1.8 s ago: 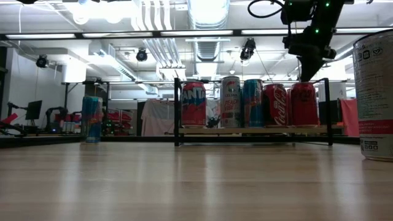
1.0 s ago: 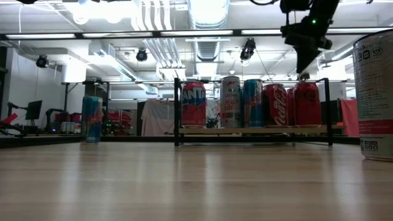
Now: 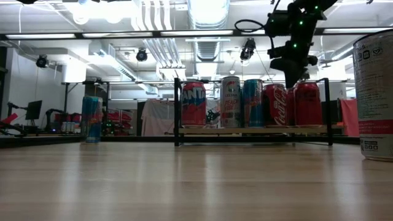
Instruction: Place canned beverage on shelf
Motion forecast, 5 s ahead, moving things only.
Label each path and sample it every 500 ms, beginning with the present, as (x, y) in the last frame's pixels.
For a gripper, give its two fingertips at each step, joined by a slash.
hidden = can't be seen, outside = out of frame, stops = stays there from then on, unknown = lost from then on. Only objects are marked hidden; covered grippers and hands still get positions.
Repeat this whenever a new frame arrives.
blue Red Bull can: (91, 120) (91, 120) (91, 120) (91, 120) (91, 120) (91, 120) (91, 120) (91, 120) (92, 119) (102, 104) (139, 68)
robot's left gripper: outside outside outside outside (133, 35)/(146, 28) (104, 57)/(118, 61) (90, 83)/(105, 89) (86, 97)/(100, 103) (89, 104)/(100, 109) (94, 92)/(103, 94) (122, 41)/(126, 31)
robot's right gripper: (289, 90)/(289, 90) (293, 81)/(293, 81) (295, 79)/(295, 79) (265, 66)/(266, 66) (252, 31)/(252, 31) (247, 27)/(247, 27) stops

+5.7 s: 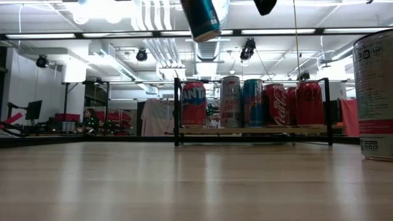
blue Red Bull can: (199, 12) (205, 12) (214, 15) (227, 19) (225, 14) (220, 7) (216, 1) (216, 2) (215, 9) (213, 19) (213, 20)
robot's left gripper: outside outside outside outside outside outside (203, 12)/outside (214, 10)/outside (215, 17)/(225, 9) (208, 35)/(218, 32) (206, 35)/(218, 31)
robot's right gripper: outside outside/(214, 8) outside/(199, 11) (218, 16)/(217, 24) (223, 4)/(222, 14) outside outside outside outside outside/(212, 3) outside/(212, 2)

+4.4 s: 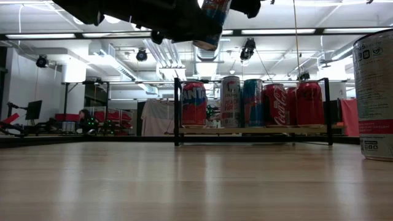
blue Red Bull can: (213, 18) (211, 20) (222, 18) (220, 48) (217, 77) (221, 96) (222, 102) (221, 103) (221, 103) (220, 103) (217, 103)
robot's left gripper: (210, 33)/(219, 29) (207, 35)/(218, 32) (203, 25)/(216, 19) (185, 2)/outside outside outside stops
robot's right gripper: outside/(212, 2) outside/(213, 4) outside/(220, 1) (214, 25)/(218, 31) (209, 62)/(215, 65) (212, 81)/(220, 82) (213, 86)/(223, 87) (210, 79)/(222, 80) (229, 65)/(234, 66) (237, 73)/(237, 73) (227, 88)/(227, 88)

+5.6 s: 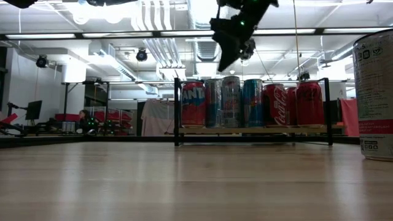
robot's left gripper: outside outside outside (135, 3)/(143, 5) stops
robot's right gripper: (221, 72)/(221, 72) (213, 79)/(213, 79) (212, 82)/(212, 82) (216, 75)/(216, 75) (220, 85)/(220, 85) (213, 76)/(213, 76) (212, 83)/(212, 83) (214, 83)/(214, 83) (224, 77)/(224, 77) (220, 84)/(220, 84) (205, 78)/(205, 78)

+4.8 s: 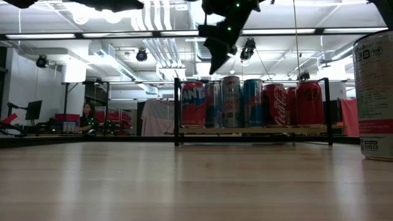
robot's left gripper: (135, 4)/(143, 7) (135, 4)/(143, 7) (135, 4)/(143, 7) (135, 5)/(143, 7) (135, 5)/(143, 7) (135, 5)/(143, 7) (135, 5)/(143, 7) (135, 5)/(143, 8) (135, 6)/(143, 9) (134, 8)/(142, 9) (161, 10)/(161, 8)
robot's right gripper: (212, 76)/(212, 76) (207, 82)/(207, 82) (208, 81)/(208, 81) (208, 84)/(208, 84) (207, 83)/(207, 83) (213, 72)/(213, 72) (219, 79)/(219, 79) (217, 84)/(217, 84) (216, 84)/(216, 84) (216, 87)/(216, 87) (230, 46)/(230, 46)

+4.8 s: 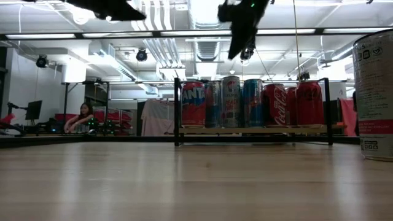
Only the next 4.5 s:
robot's left gripper: (141, 19)/(145, 19) (193, 35)/(193, 35) (213, 74)/(213, 74) (215, 82)/(215, 82) (211, 87)/(211, 87) (212, 83)/(212, 83) (211, 84)/(211, 84) (216, 86)/(216, 86) (215, 87)/(215, 87) (205, 66)/(205, 66)
robot's right gripper: (230, 61)/(230, 61) (236, 45)/(236, 45) (242, 42)/(242, 42) (242, 42)/(242, 42) (241, 40)/(241, 40) (241, 40)/(241, 40) (241, 42)/(241, 42) (242, 43)/(242, 43) (241, 42)/(241, 42) (237, 36)/(237, 36)

